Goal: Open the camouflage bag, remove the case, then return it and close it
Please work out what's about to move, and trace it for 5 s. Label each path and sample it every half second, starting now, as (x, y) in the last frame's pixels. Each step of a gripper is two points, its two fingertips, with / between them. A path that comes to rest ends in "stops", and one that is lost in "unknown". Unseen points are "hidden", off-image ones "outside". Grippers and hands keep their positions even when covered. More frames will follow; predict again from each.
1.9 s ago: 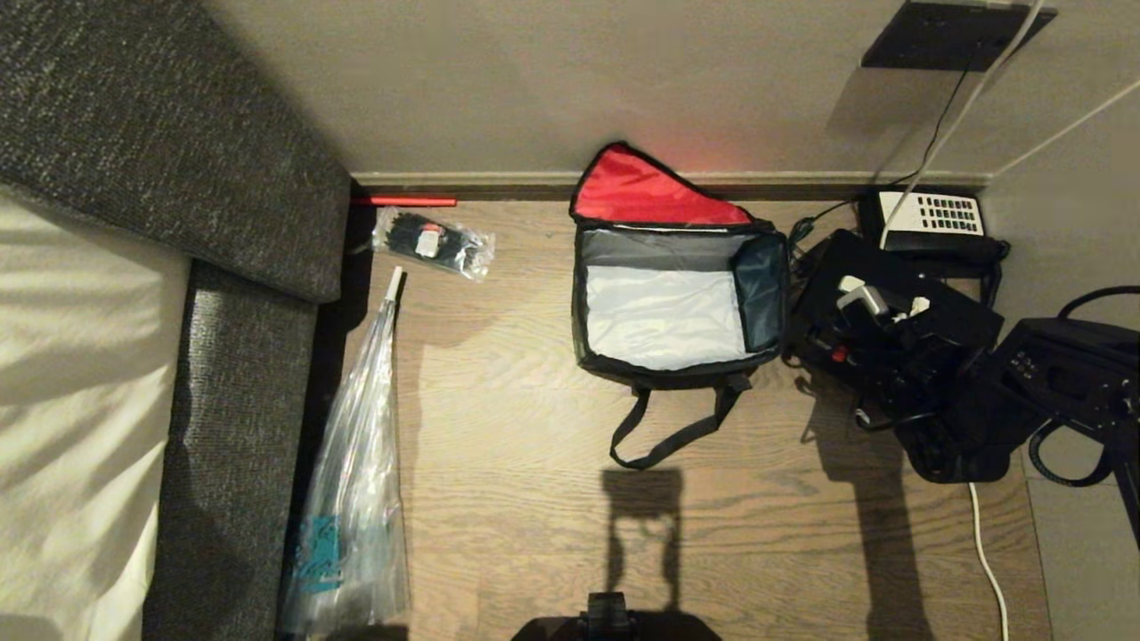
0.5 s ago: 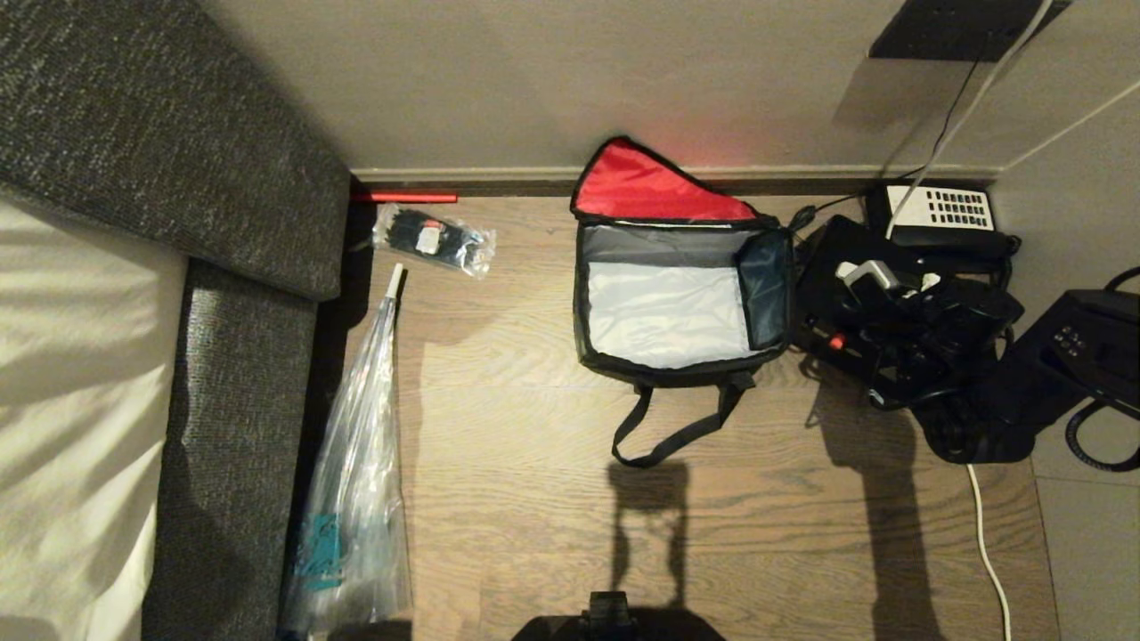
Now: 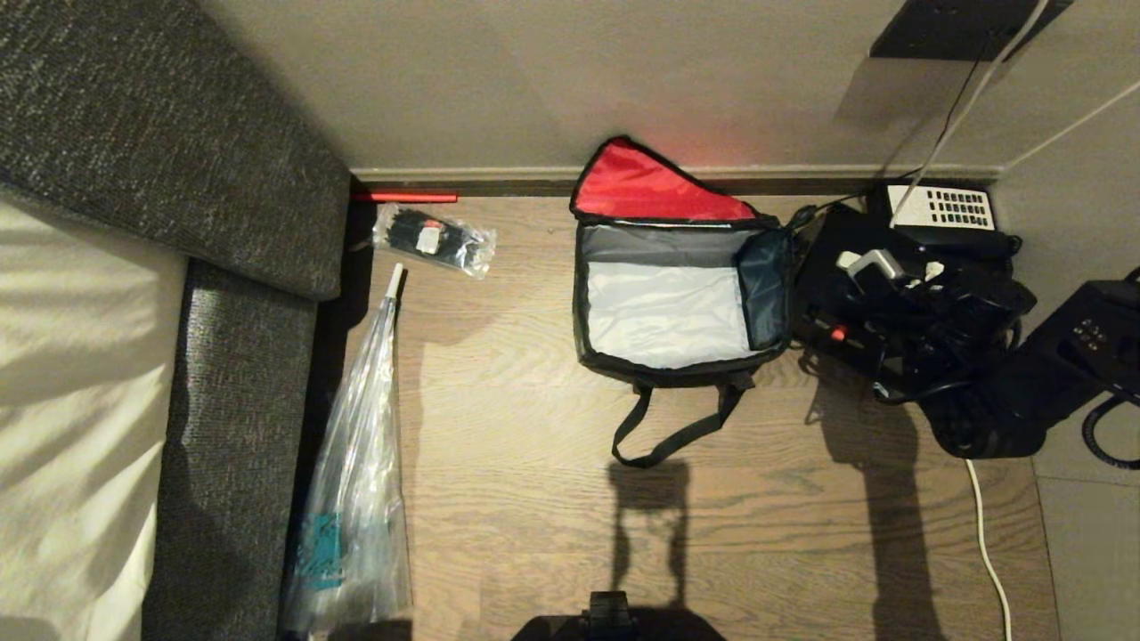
black case with handle: (891, 299) (899, 279) (916, 247) (929, 216) (899, 200) (865, 186) (834, 186) (804, 190) (774, 194) (751, 212) (730, 232)
robot's right gripper: (934, 260)/(941, 256) (957, 240)/(964, 235) (998, 197)/(1006, 192) (1038, 152)/(1047, 145) (993, 131)/(1002, 124) (955, 110)/(964, 102) (903, 111)/(912, 103) (843, 130)/(851, 121) (804, 118)/(812, 109) (774, 146)/(780, 137) (755, 173)/(760, 165)

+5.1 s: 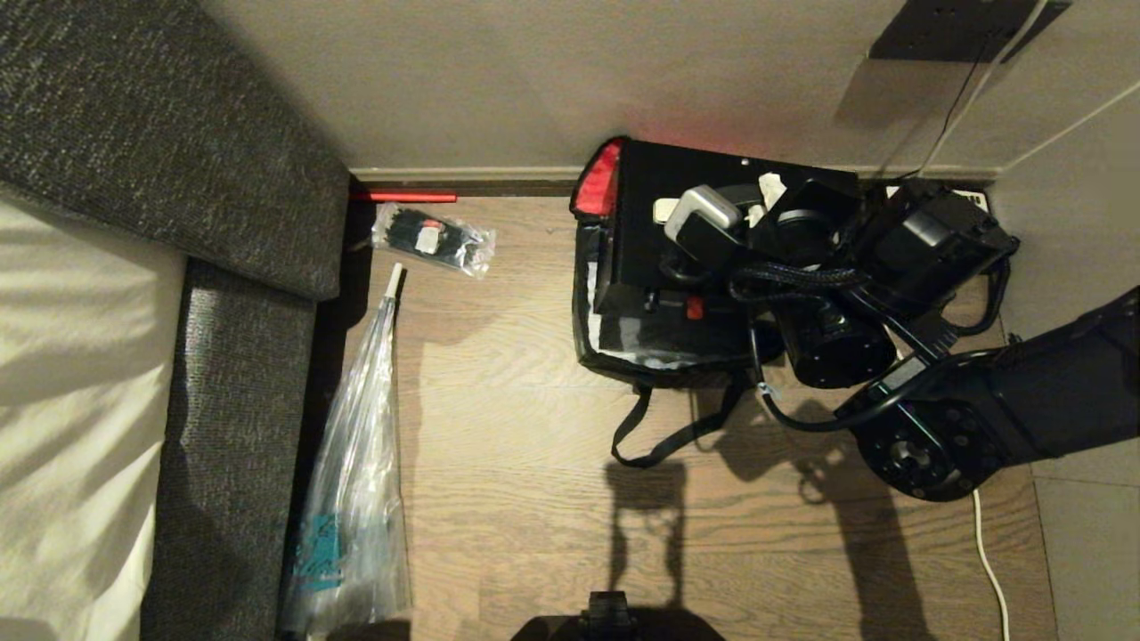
black case with handle: (727, 235) (716, 245) (705, 259) (708, 263) (711, 264) (709, 268) (710, 275) (710, 281) (706, 291) (698, 304) (696, 314)
robot's right gripper: (753, 174)/(758, 166) (731, 183)/(736, 175) (719, 197)/(724, 190) (722, 202)/(727, 195) (724, 210)/(729, 203) (728, 215)/(732, 208) (735, 209)/(740, 202) (727, 225)/(731, 219) (713, 243)/(716, 237) (699, 258)/(702, 253) (698, 276)/(701, 271)

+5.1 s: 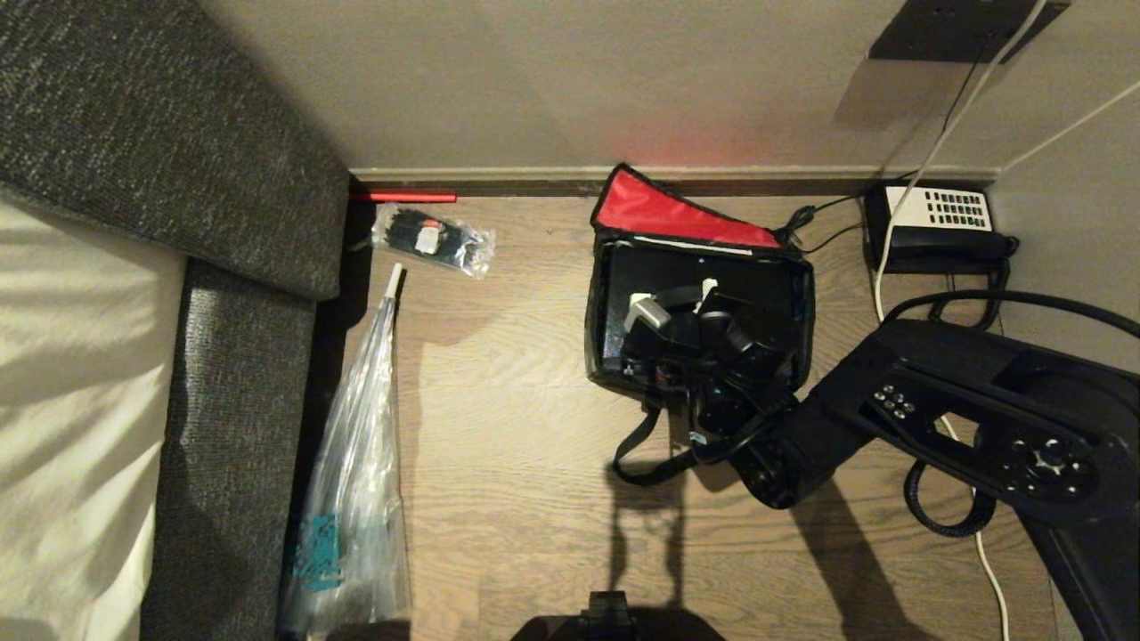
robot's right gripper: (697, 281)/(699, 277) (698, 288)/(700, 283) (695, 296)/(697, 291) (687, 312)/(703, 279) (695, 335)/(716, 283) (725, 310)/(750, 263) (826, 292)/(828, 290) (859, 360)/(861, 359) (836, 271)/(837, 272) (848, 256)/(848, 257) (810, 277)/(811, 278)

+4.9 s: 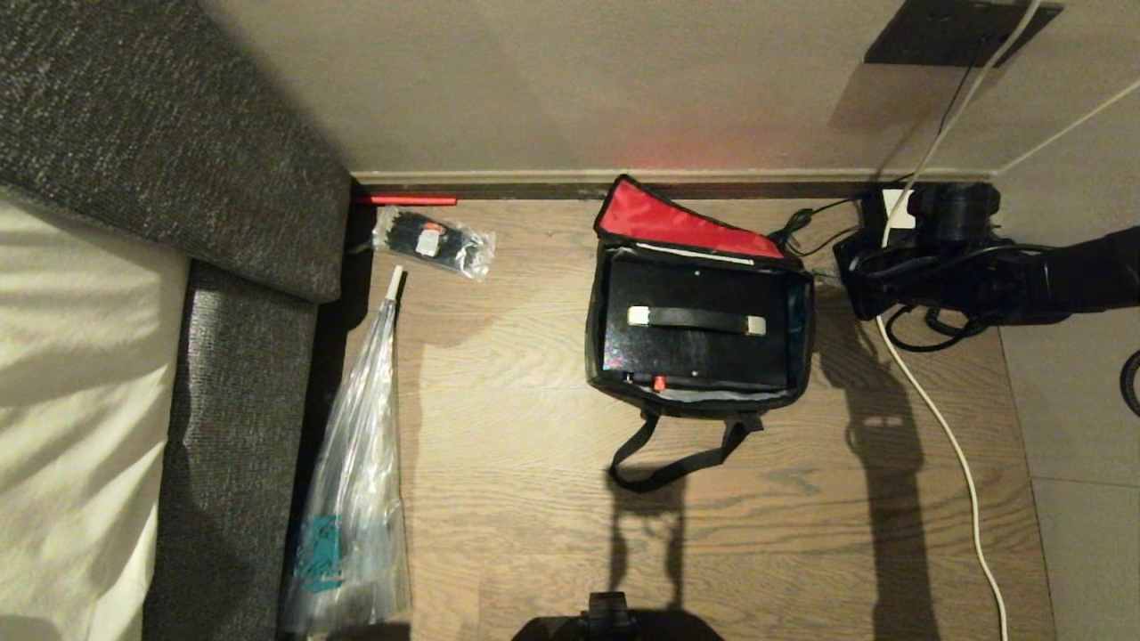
black case with handle: (696, 326) (696, 326) (696, 326) (696, 326) (696, 326) (700, 356) (702, 377) stops
camouflage bag with red-lined lid: (696, 315) (696, 315) (696, 315) (696, 315) (696, 315) (700, 343) (702, 363) stops
robot's right gripper: (814, 272)/(815, 273) (813, 286)/(814, 287) (831, 314)/(832, 315) (849, 301)/(850, 302) (850, 299)/(851, 300) (851, 300)/(852, 301) (851, 300)/(851, 301) (850, 311)/(850, 312) (848, 319)/(863, 334) (839, 280)/(862, 318) (821, 261)/(831, 316)

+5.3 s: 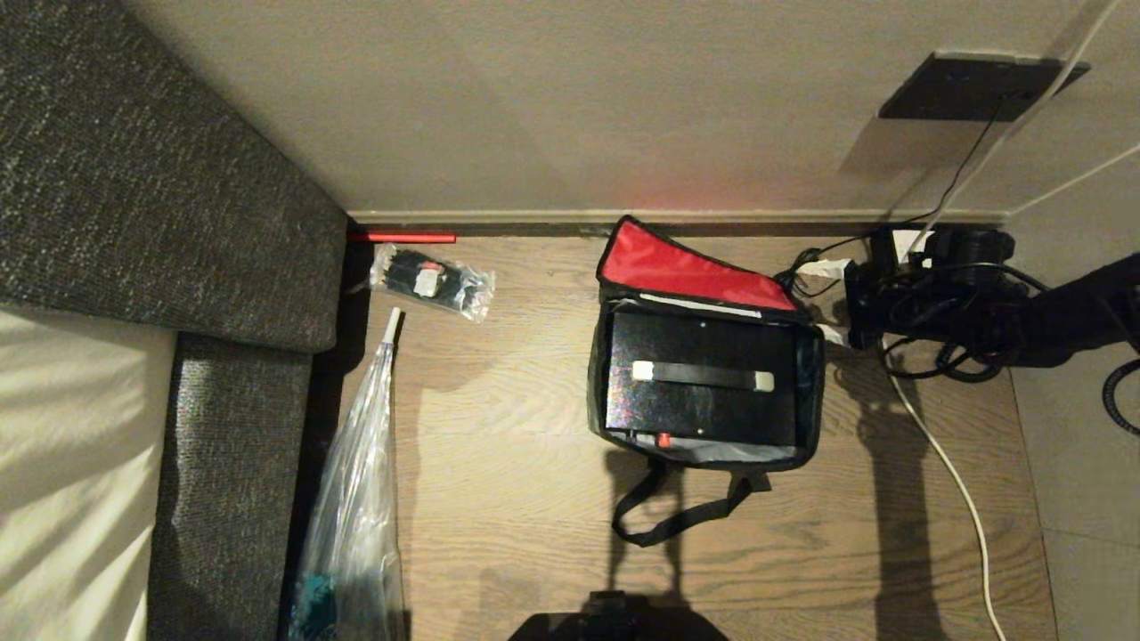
camouflage bag with red-lined lid: (702, 363) (702, 363) (702, 363) (702, 363) (705, 363) (707, 358) (707, 355) (707, 350) (707, 344) (707, 339) (707, 361)
robot's right gripper: (799, 272)/(811, 328) (780, 265)/(791, 318) (779, 276)/(793, 315) (787, 295)/(788, 297) (795, 287)/(796, 289) (805, 282)/(806, 283) (806, 290)/(807, 291) (805, 279)/(806, 280) (800, 278)/(801, 279) (799, 319)/(799, 319) (798, 357)/(798, 356)

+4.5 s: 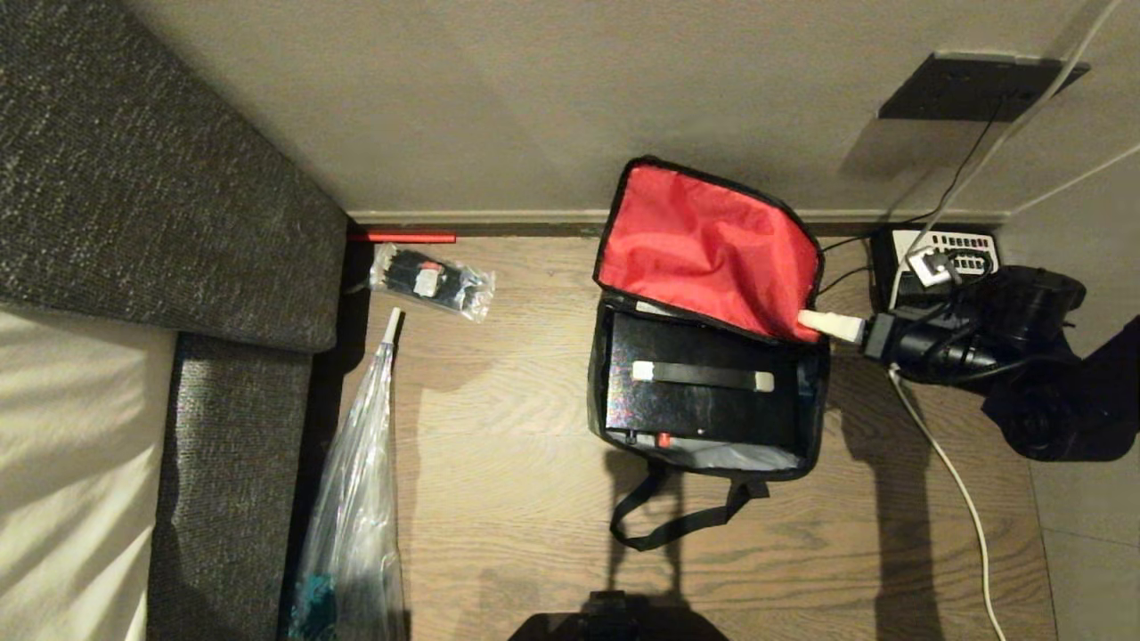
camouflage bag with red-lined lid: (707, 338) (707, 363) (705, 381) stops
robot's right gripper: (799, 322)/(799, 322) (797, 357)/(798, 357) (795, 371)/(801, 365) (801, 396)/(817, 376) (922, 376)/(935, 352) (950, 352)/(951, 344) (1006, 356)/(1007, 356) (1069, 473)/(1070, 472) outside outside outside

